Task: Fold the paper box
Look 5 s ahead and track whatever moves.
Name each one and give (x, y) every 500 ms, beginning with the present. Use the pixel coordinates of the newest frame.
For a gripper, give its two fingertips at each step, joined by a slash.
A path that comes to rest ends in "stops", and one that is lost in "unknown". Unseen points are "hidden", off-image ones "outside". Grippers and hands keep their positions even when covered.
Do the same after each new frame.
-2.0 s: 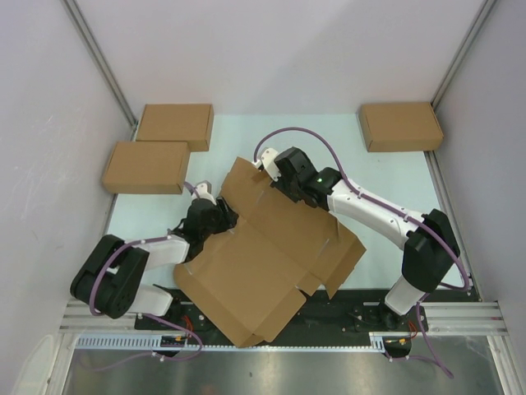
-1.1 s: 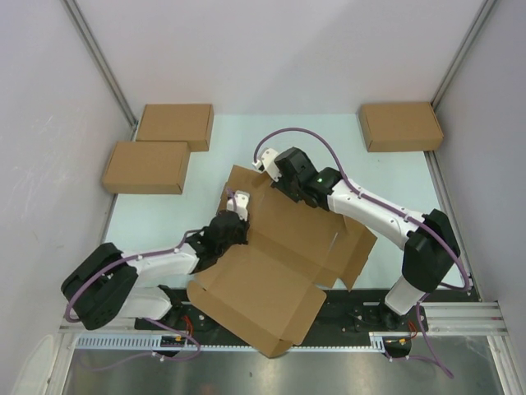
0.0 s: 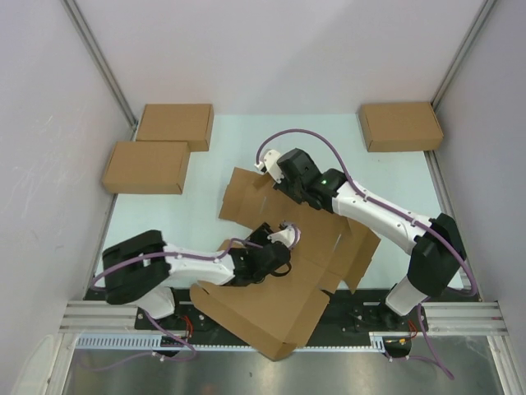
brown cardboard box blank: (281, 260) (279, 259) (274, 263) (280, 252) (286, 240) (288, 237) (288, 239) stops
robot's left gripper: (258, 233)/(272, 246) (245, 208)/(273, 222) (192, 192)/(223, 190) (182, 188)/(210, 177) (182, 179)/(207, 165) (186, 177)/(208, 161) (198, 175)/(219, 162) (208, 166)/(229, 158) (220, 166)/(241, 166) (229, 168)/(244, 170) (238, 171)/(243, 172)
robot's right gripper: (295, 188)/(295, 188) (293, 189)/(293, 189) (284, 194)/(284, 194) (298, 183)/(298, 183) (299, 180)/(299, 180) (296, 187)/(296, 187) stops

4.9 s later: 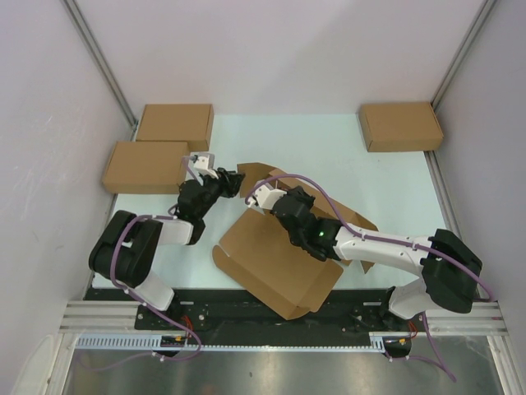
brown cardboard box blank: (288, 241) (290, 244) (288, 249) (287, 252) stops
robot's left gripper: (236, 172)/(243, 173) (243, 175)/(243, 175) (245, 188)/(245, 188) (245, 197)/(245, 197) (252, 205)/(252, 205) (263, 215)/(263, 215) (264, 212)/(264, 212) (235, 217)/(235, 217) (232, 216)/(232, 216) (251, 213)/(251, 213) (263, 212)/(263, 212)
robot's right gripper: (298, 187)/(298, 187) (298, 187)/(298, 187) (299, 188)/(299, 188) (296, 193)/(296, 193) (293, 196)/(293, 196) (292, 199)/(292, 199) stops

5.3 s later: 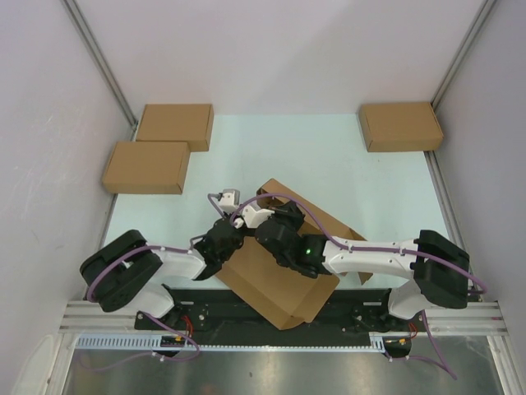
brown cardboard box blank: (287, 253) (287, 253) (287, 253) (287, 253) (287, 253) (287, 253) (288, 250) (296, 242) (301, 239) stops
robot's left gripper: (263, 210)/(264, 210) (252, 207)/(267, 209) (252, 210)/(269, 216) (258, 209)/(271, 215) (259, 208)/(268, 213) (259, 206)/(268, 211) (261, 201)/(271, 206) (262, 201)/(272, 205) (257, 195)/(267, 199) (228, 178)/(241, 177) (221, 187)/(237, 186)
robot's right gripper: (291, 202)/(291, 202) (291, 202)/(291, 202) (291, 203)/(291, 203) (292, 202)/(292, 202) (288, 207)/(290, 203) (287, 206)/(290, 201) (284, 209)/(291, 199) (281, 203)/(290, 191) (324, 164)/(339, 158) (352, 159)/(365, 159) (343, 174)/(356, 174)

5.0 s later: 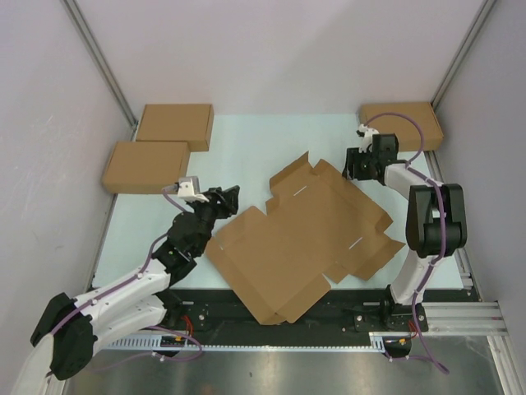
brown cardboard box blank: (302, 239) (302, 239) (298, 243) (295, 236) (292, 225) (296, 226) (300, 236) (300, 241) stops
robot's left gripper: (221, 187)/(237, 186) (222, 188)/(238, 187) (224, 187)/(240, 186) (224, 186)/(239, 185) (218, 182)/(236, 180) (215, 162)/(238, 162) (237, 165)/(256, 170) (244, 184)/(260, 187) (231, 188)/(249, 189) (238, 178)/(256, 181) (251, 177)/(269, 184)
robot's right gripper: (343, 174)/(356, 173) (342, 180)/(351, 179) (337, 184)/(343, 183) (336, 180)/(337, 180) (325, 153)/(326, 153) (315, 159)/(315, 159) (310, 172)/(310, 172) (303, 184)/(303, 184) (301, 191)/(301, 191) (304, 188)/(304, 188) (306, 186)/(306, 186)

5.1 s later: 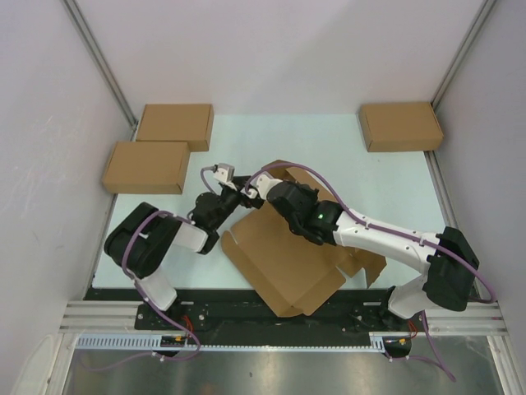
brown cardboard box blank: (301, 240) (299, 240) (296, 241) (292, 247) (288, 253) (286, 255) stops
robot's left gripper: (252, 176)/(269, 183) (260, 170)/(266, 172) (264, 169)/(264, 169) (264, 176)/(264, 176) (257, 185)/(257, 185) (256, 211)/(256, 211) (242, 208)/(254, 211) (233, 197)/(253, 201) (241, 181)/(251, 183) (251, 187)/(251, 187) (249, 198)/(249, 198)
robot's right gripper: (305, 186)/(305, 186) (305, 186)/(305, 186) (304, 186)/(304, 186) (301, 188)/(301, 188) (293, 193)/(293, 193) (291, 198)/(291, 198) stops

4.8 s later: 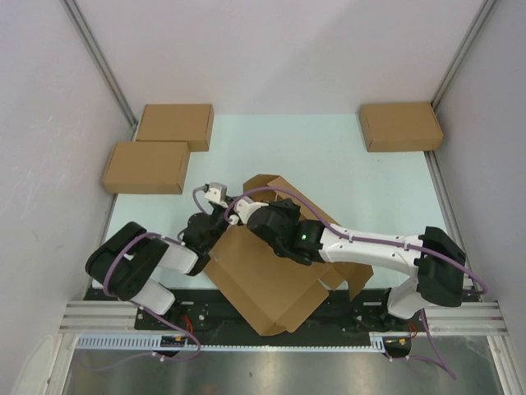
brown cardboard box blank: (284, 257) (284, 258) (284, 259) (282, 260) (280, 262) (279, 263) (279, 263) (277, 263) stops
robot's left gripper: (249, 195)/(249, 195) (252, 202)/(252, 202) (254, 206)/(254, 206) (256, 207)/(256, 207) (256, 207)/(256, 207) (258, 207)/(258, 207) (258, 207)/(258, 207) (259, 208)/(259, 208) (259, 208)/(259, 208) (260, 208)/(260, 208) (262, 211)/(262, 211)
robot's right gripper: (288, 199)/(288, 199) (287, 200)/(287, 200) (285, 202)/(285, 202) (281, 210)/(283, 204) (278, 208)/(283, 196) (281, 196)/(290, 183) (294, 188)/(305, 178) (285, 192)/(296, 183) (281, 198)/(291, 189) (282, 198)/(289, 191) (283, 198)/(293, 189)

